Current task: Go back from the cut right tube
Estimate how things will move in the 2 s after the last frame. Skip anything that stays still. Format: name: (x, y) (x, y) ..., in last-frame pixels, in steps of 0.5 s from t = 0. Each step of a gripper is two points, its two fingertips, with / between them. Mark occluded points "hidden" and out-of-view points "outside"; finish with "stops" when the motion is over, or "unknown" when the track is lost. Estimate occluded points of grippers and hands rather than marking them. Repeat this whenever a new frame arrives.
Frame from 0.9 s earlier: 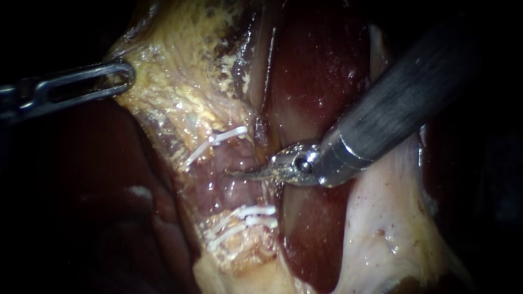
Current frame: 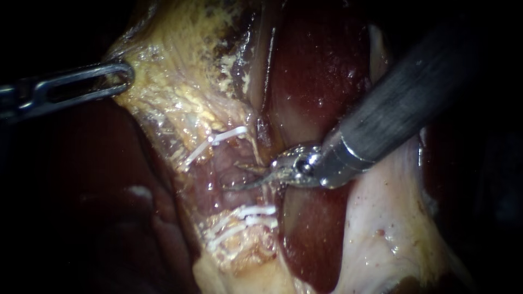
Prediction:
yellowish gallbladder: (193, 73) (193, 73) (193, 73) (218, 76) (233, 77)
left gripper: (134, 73)/(132, 78) (133, 73)/(131, 78) (132, 73)/(130, 78) (182, 82)/(180, 89) (212, 88)/(210, 95)
right gripper: (236, 165)/(222, 189) (266, 178)/(273, 216) (306, 146)/(312, 187) (311, 144)/(316, 185) (313, 142)/(318, 184)

